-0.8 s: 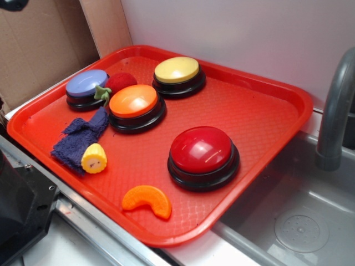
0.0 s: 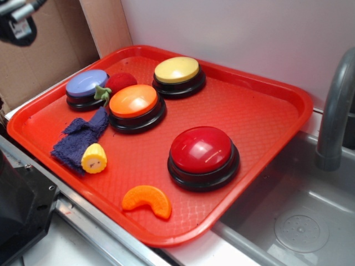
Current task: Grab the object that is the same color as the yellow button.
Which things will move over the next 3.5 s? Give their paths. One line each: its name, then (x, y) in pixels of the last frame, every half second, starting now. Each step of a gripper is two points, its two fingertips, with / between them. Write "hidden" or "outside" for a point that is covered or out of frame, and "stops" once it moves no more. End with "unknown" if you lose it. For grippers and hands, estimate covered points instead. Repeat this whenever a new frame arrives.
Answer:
yellow toy corn piece: (94, 158) (94, 158) (94, 158) (94, 158) (94, 158) (98, 160) (94, 153) (88, 119)
robot's right gripper: outside/(25, 40) (14, 73)/(53, 78) (44, 110)/(86, 110) (70, 141)/(113, 138) (82, 160)/(124, 158) (91, 166)/(124, 165) (88, 163)/(120, 163) (84, 124)/(113, 129)

